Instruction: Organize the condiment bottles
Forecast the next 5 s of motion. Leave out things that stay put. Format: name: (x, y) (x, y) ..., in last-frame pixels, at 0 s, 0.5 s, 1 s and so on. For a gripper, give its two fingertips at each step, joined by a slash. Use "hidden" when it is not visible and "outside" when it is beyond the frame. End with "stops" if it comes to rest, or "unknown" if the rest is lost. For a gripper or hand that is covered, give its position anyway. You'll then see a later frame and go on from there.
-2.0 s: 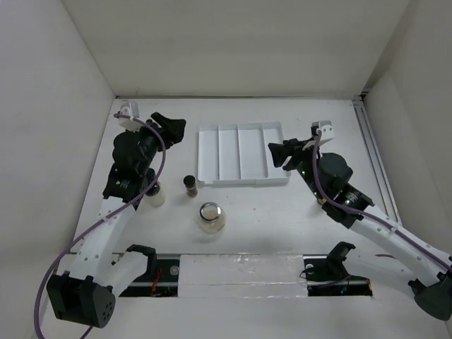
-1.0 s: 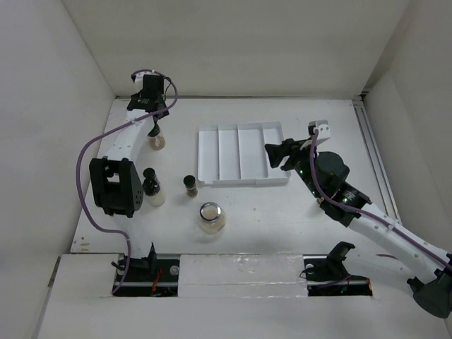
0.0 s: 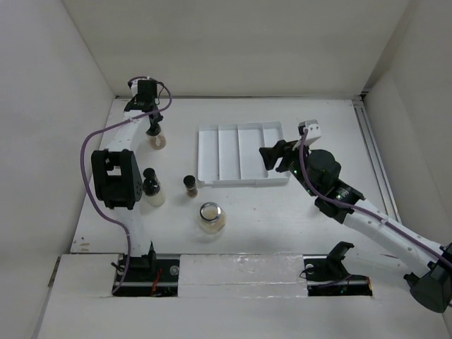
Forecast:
black-capped bottle of brown spice: (156, 136) (196, 121) (227, 114) (232, 131) (228, 129) (227, 133) stops
robot's left gripper: (147, 122)/(153, 120) (156, 109)/(162, 107) (216, 94)/(222, 94) (225, 113)/(231, 113) (222, 114)/(228, 114) (221, 120)/(231, 120) (213, 98)/(238, 97) (180, 139)/(204, 136) (172, 154)/(195, 152) stops
robot's right gripper: (260, 148)/(275, 144) (258, 149)/(274, 145) (266, 143)/(282, 141) (268, 142)/(285, 140) (269, 142)/(285, 140) (268, 142)/(285, 140) (256, 152)/(276, 146) (218, 221)/(231, 202) (205, 222)/(219, 202) (200, 217)/(215, 199) (202, 218)/(216, 204)

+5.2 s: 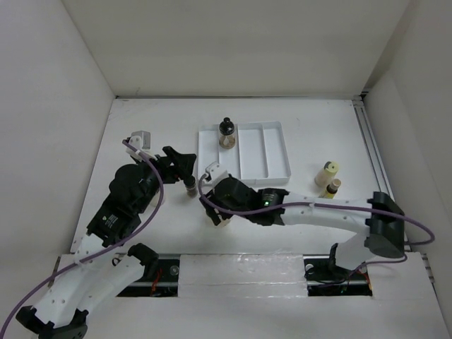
wide glass jar with silver lid: (218, 212) (256, 149) (254, 138) stops
small black-lidded spice jar: (191, 186) (191, 186) (191, 186) (191, 186) (191, 186) (191, 186) (191, 186) hidden hidden (210, 123) (208, 130)
robot's left gripper: (172, 156)/(195, 154) (175, 155)/(197, 153) (178, 156)/(199, 156) (181, 164)/(202, 162) (177, 171)/(200, 170) (180, 178)/(199, 178) (184, 181)/(196, 181) (186, 152)/(198, 152) (202, 128)/(212, 127) (205, 118)/(215, 117) (203, 125)/(213, 124)
robot's right gripper: (208, 210)/(223, 197) (249, 142)/(268, 140) (245, 127)/(263, 127) (246, 131)/(263, 130) (245, 117)/(268, 117) (254, 128)/(278, 127) (256, 136)/(279, 134) stops

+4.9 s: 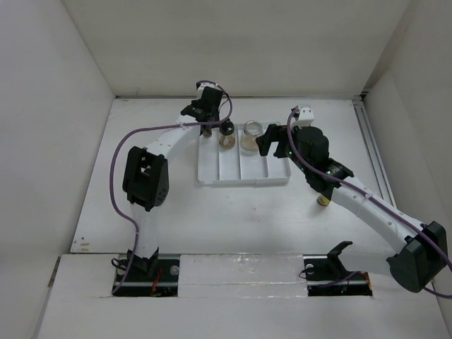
black-capped bottle of white powder: hidden hidden hidden (154, 193) (154, 193) (154, 193) (155, 193) (156, 192) (160, 187) (191, 161) (228, 152)
robot's left gripper: (202, 123)/(212, 122) (198, 127)/(215, 126) (187, 114)/(206, 111) (137, 167)/(154, 159) (139, 166)/(154, 159) (144, 184)/(159, 173) (142, 186)/(152, 177) (144, 185)/(152, 178) (148, 182)/(154, 178) (173, 145)/(178, 141) (218, 138)/(224, 136)
robot's right gripper: (257, 138)/(280, 136) (257, 138)/(280, 136) (256, 138)/(279, 135) (251, 142)/(269, 138) (227, 163)/(245, 154) (233, 155)/(252, 147) (234, 154)/(253, 146) (235, 153)/(254, 146) (236, 152)/(255, 145) (243, 147)/(262, 142) (249, 143)/(269, 140)

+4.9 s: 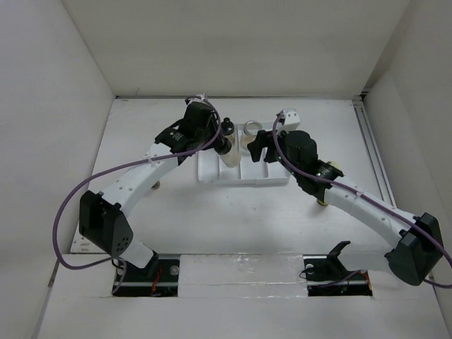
small black-lidded spice jar: (152, 179) hidden hidden hidden (152, 179) (152, 179) (155, 174) (176, 157) (205, 143) (207, 148) (208, 150)
robot's left gripper: (217, 140)/(223, 138) (225, 142)/(231, 142) (223, 146)/(233, 145) (212, 140)/(227, 137) (142, 166)/(156, 157) (139, 175)/(153, 167) (144, 172)/(154, 167) (177, 137)/(187, 134) (198, 142)/(208, 139) (201, 144)/(211, 141) (199, 144)/(214, 141)
robot's right gripper: (249, 144)/(268, 140) (257, 139)/(277, 137) (258, 140)/(277, 138) (258, 139)/(278, 138) (258, 139)/(278, 137) (256, 141)/(275, 139) stops

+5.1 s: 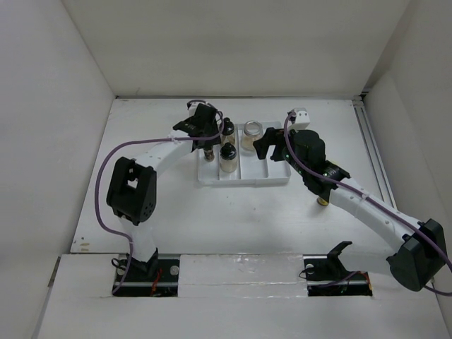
slim yellow-labelled bottle: (328, 193) (328, 193) (328, 193) (328, 193) (328, 193) (328, 192) (299, 165) (276, 131) (274, 125) stops
robot's left gripper: (198, 144)/(215, 140) (191, 117)/(207, 114) (184, 157)/(191, 157) (186, 163)/(193, 165) (184, 162)/(192, 165) stops
robot's right gripper: (254, 142)/(275, 140) (273, 140)/(276, 140) (307, 147)/(326, 156) (331, 171)/(346, 182) (329, 178)/(340, 185) (332, 181)/(339, 186) (305, 147)/(313, 150) (277, 117)/(285, 118) (273, 114)/(281, 116) (271, 103)/(292, 107) (331, 152)/(352, 165)

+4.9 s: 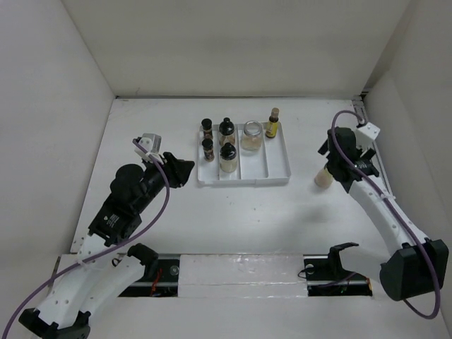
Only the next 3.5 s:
cream bottle with pale yellow cap: (326, 174) (325, 174) (318, 168) (295, 147) (279, 146) (276, 152) stops
robot's left gripper: (185, 160)/(193, 161) (185, 160)/(194, 162) (186, 160)/(194, 162) (185, 161)/(199, 163) (181, 161)/(200, 163) (181, 161)/(200, 163) (180, 160)/(199, 162) (172, 159)/(191, 161)
robot's right gripper: (331, 147)/(352, 161) (323, 160)/(341, 170) (323, 163)/(335, 169) (286, 132)/(299, 136) (273, 139)/(286, 140) (270, 143)/(287, 145) (263, 127)/(288, 130) (284, 152)/(310, 154)

